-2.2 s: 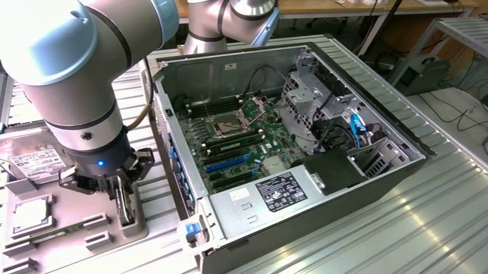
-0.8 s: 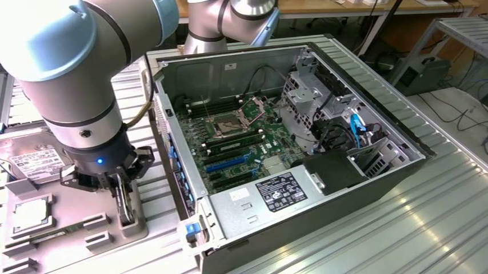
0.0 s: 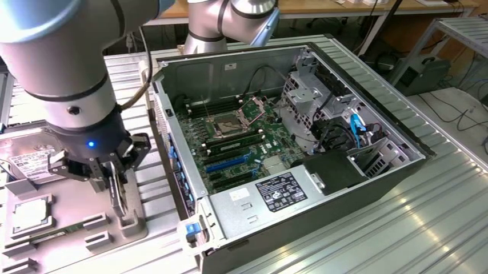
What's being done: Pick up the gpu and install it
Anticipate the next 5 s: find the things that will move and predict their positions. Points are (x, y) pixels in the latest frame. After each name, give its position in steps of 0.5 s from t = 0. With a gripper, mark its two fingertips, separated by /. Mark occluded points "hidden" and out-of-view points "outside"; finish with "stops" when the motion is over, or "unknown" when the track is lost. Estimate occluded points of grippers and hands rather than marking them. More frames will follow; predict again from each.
graphics card: (116, 186) (111, 177) (106, 169) (102, 160) (97, 152) (92, 140) (87, 126) (85, 118) (89, 112) (104, 108) (120, 104)
gripper: (123, 181)/(111, 184) (120, 172)/(107, 176) (115, 161)/(102, 164) (111, 152)/(97, 155) (107, 142)/(93, 146) (103, 131)/(87, 135) (97, 118)/(81, 122) (93, 107)/(76, 110) (100, 106)/(82, 109) (116, 102)/(100, 105) (129, 100)/(114, 102)

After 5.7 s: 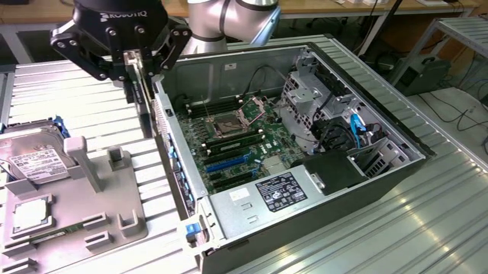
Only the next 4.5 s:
graphics card: (141, 98) (153, 96) (164, 94) (176, 92) (188, 89) (200, 88) (212, 85) (223, 83) (234, 81) (243, 79)
gripper: (149, 95)/(134, 98) (160, 93)/(145, 96) (170, 91)/(156, 94) (181, 89)/(168, 91) (191, 87)/(178, 89) (202, 84)/(189, 87) (213, 82)/(201, 84) (221, 80)/(209, 82) (230, 77)/(219, 79) (241, 75)/(230, 77)

